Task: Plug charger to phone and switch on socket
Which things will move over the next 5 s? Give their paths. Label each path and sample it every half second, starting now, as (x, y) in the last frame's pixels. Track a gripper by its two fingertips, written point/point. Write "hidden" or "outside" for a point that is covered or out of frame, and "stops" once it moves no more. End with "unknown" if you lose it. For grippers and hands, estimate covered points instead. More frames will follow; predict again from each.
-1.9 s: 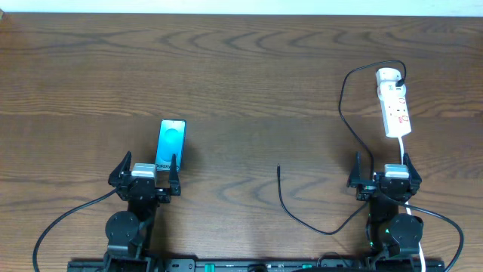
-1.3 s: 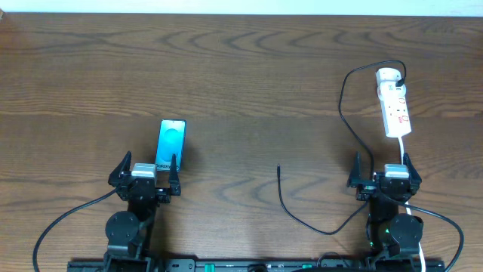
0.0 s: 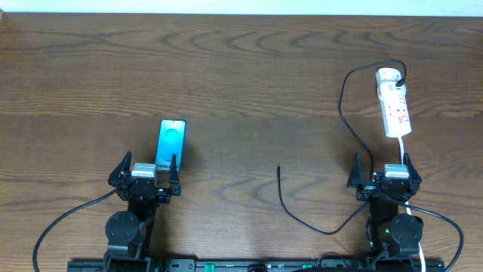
robot's left gripper: (128, 157)/(171, 162) (127, 157)/(171, 162) (110, 143)/(161, 147) (110, 63)/(163, 72) (142, 96)/(182, 104) (154, 114)/(190, 119) (157, 128)/(191, 131) (159, 140)/(193, 142) (158, 137)/(191, 140) (155, 135)/(188, 139) (155, 141)/(188, 145)

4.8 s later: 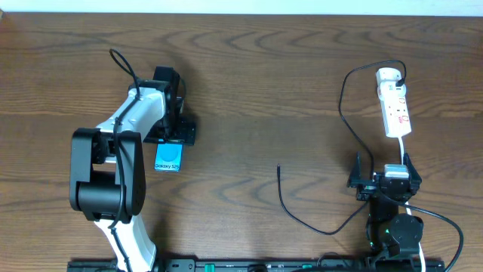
blue-screen phone: (171, 145) (171, 145) (171, 145) (172, 146) (173, 146) (173, 146) (174, 147) (173, 136) (175, 97) (170, 82) (162, 72)
robot's left gripper: (155, 142)/(188, 145) (157, 140)/(190, 143) (159, 140)/(191, 143) (161, 140)/(190, 143) (164, 141)/(187, 143) (164, 141)/(187, 143) (164, 141)/(187, 143) (162, 132)/(186, 134) (161, 84)/(189, 79) (181, 85)/(186, 55) (163, 78)/(149, 41)

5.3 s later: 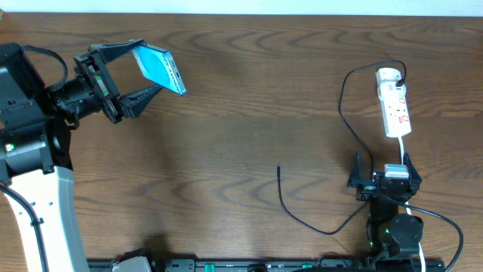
blue-screen phone: (157, 66) (154, 60) (146, 91) (150, 117) (152, 128) (152, 127) (153, 127) (157, 128) (160, 123) (167, 122) (167, 124)
robot's left gripper: (164, 82)/(150, 44) (159, 76)/(145, 39) (146, 108)/(142, 78) (134, 137)/(141, 110) (135, 137)/(143, 110) (137, 137)/(145, 110) (137, 138)/(145, 111) (145, 142)/(147, 114) (151, 136)/(151, 108) (159, 135)/(159, 107) (160, 140)/(160, 112)
robot's right gripper: (358, 153)/(402, 155) (358, 153)/(402, 155) (358, 153)/(402, 155) (358, 153)/(402, 155) (361, 145)/(408, 145) (319, 95)/(354, 82) (244, 83)/(252, 84) (195, 105)/(208, 109) (189, 95)/(199, 108) (176, 110)/(188, 121) (168, 119)/(180, 127)

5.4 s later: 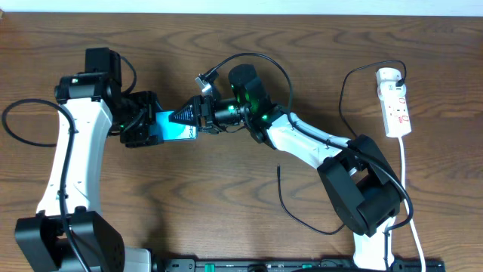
blue-screen phone: (168, 125) (171, 125) (173, 125) (173, 125) (173, 125) (173, 125) (173, 125) (176, 126) (195, 117) (200, 97) (189, 84)
robot's left gripper: (160, 140)/(161, 112) (166, 139)/(167, 111) (167, 139)/(168, 111) (167, 139)/(168, 111) (167, 139)/(168, 111) (167, 139)/(168, 111) (168, 143)/(169, 108) (167, 137)/(173, 102) (173, 127)/(182, 92) (174, 115)/(185, 81) (174, 96)/(184, 63)
robot's right gripper: (171, 120)/(182, 126) (170, 123)/(178, 128) (172, 124)/(176, 126) (173, 124)/(175, 125) (174, 124)/(175, 125) (174, 124)/(175, 125) (174, 125)/(174, 125) (177, 125)/(177, 125) (198, 121)/(198, 121) (212, 94)/(212, 94) (188, 84)/(188, 85)

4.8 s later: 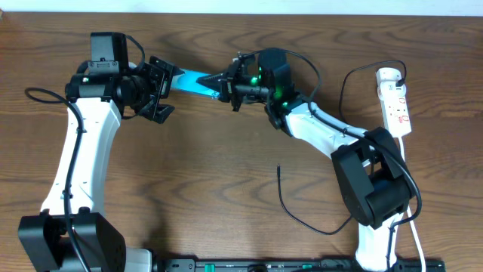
blue-screen phone: (194, 83) (186, 79) (185, 70) (184, 66) (185, 69) (179, 70) (160, 90) (142, 118) (153, 116) (173, 104) (176, 97)
robot's left gripper: (174, 104)/(185, 71) (176, 81)/(181, 64) (176, 66)/(179, 55) (178, 56)/(178, 54) (177, 58)/(177, 57) (170, 58)/(170, 57) (130, 85)/(130, 83) (128, 116)/(128, 114) (134, 106)/(135, 105) (171, 92)/(172, 91) (172, 87)/(172, 86)
robot's right gripper: (198, 83)/(198, 84) (185, 79)/(185, 79) (183, 68)/(183, 68) (184, 65)/(184, 66) (181, 63)/(181, 72) (182, 49)/(180, 83) (184, 68)/(192, 98) (212, 108)/(236, 123) (257, 111)/(292, 113) (279, 145)/(316, 140) (260, 173)/(294, 168)

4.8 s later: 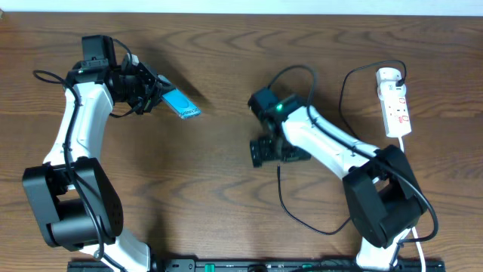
blue-screen phone: (177, 98) (176, 96) (176, 96) (176, 96) (176, 96) (176, 96) (176, 96) (177, 91) (182, 80) (186, 74) (186, 73)
black charging cable: (359, 141) (359, 141) (359, 141) (359, 141) (359, 141) (359, 141) (358, 141) (353, 139) (341, 136) (334, 130) (329, 125)
robot's left gripper: (172, 89)/(172, 88) (171, 85)/(172, 84) (171, 85)/(172, 84) (171, 85)/(172, 84) (171, 85)/(172, 84) (171, 86)/(172, 85) (171, 86)/(172, 85) (171, 86)/(172, 85) (188, 62)/(189, 61) (195, 63)/(195, 62) (194, 60)/(195, 59)
robot's right gripper: (262, 164)/(296, 159) (263, 178)/(291, 176) (268, 176)/(285, 176) (269, 177)/(284, 178) (268, 180)/(281, 180) (272, 180)/(277, 181) (275, 180)/(275, 180) (263, 165)/(263, 165) (228, 157)/(228, 157) (219, 144)/(219, 144) (211, 127)/(211, 127)

